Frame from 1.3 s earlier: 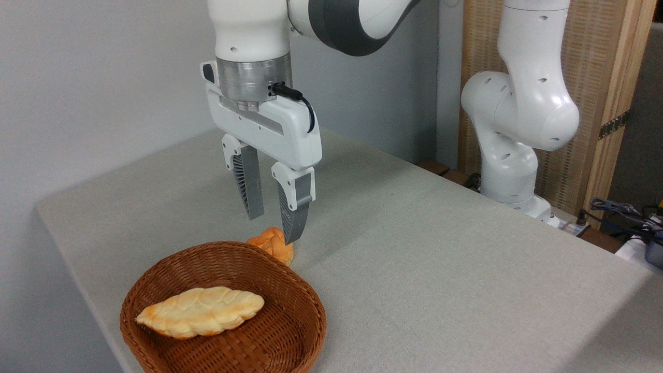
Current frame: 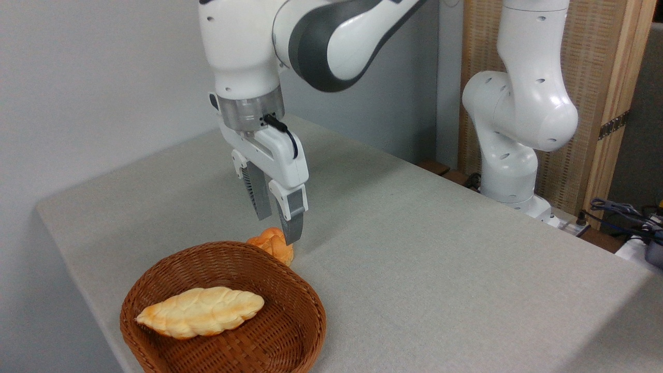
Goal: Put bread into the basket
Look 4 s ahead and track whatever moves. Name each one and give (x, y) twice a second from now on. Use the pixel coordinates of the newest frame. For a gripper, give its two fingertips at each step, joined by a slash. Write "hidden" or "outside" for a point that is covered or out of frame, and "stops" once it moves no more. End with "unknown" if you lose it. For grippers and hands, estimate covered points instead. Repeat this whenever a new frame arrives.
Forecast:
round orange bread roll: (270, 250) (270, 250) (270, 250) (267, 248) (267, 224) (252, 218) (218, 253) (204, 289) (204, 293)
robot gripper: (264, 218)/(292, 241) (264, 226)/(288, 251) (260, 237)/(283, 259) (259, 237)/(281, 258) (261, 215)/(277, 230) (246, 207)/(261, 221) (212, 236)/(232, 258) (198, 262)/(224, 290) (198, 248)/(231, 277)

